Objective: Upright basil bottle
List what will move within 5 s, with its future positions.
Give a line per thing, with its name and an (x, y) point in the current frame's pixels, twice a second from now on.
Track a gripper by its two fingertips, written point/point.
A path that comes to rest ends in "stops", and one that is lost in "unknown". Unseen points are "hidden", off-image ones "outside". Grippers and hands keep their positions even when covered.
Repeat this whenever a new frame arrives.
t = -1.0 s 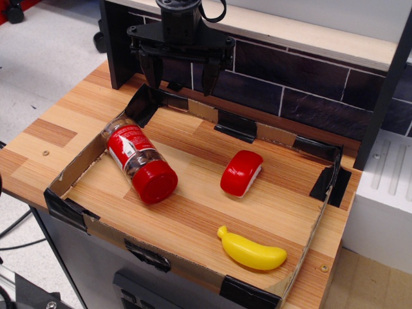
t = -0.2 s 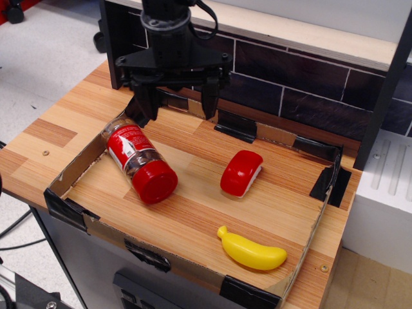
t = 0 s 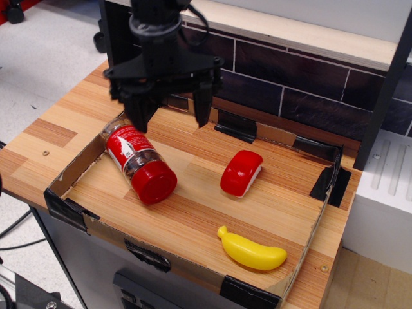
basil bottle with red cap: (139, 160) (139, 160) (139, 160) (139, 160) (139, 160) (140, 163) (139, 160) (143, 155) (147, 150) (155, 145) (153, 142)
black robot gripper: (142, 132)/(202, 127) (135, 183)/(192, 170) (140, 203)/(194, 181) (140, 206)/(190, 183) (139, 210)/(186, 185) (140, 212)/(186, 188) (136, 200)/(183, 178) (132, 179)/(183, 156) (126, 154)/(182, 133) (131, 144)/(184, 122) (129, 138)/(178, 117)

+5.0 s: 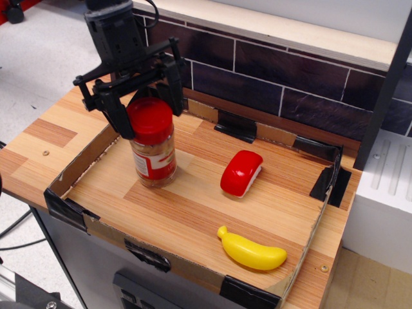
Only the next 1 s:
basil bottle with red cap: (153, 142) (147, 137) (145, 136)
black robot gripper: (129, 138)/(178, 117) (115, 122)/(163, 100) (106, 79)/(164, 56)

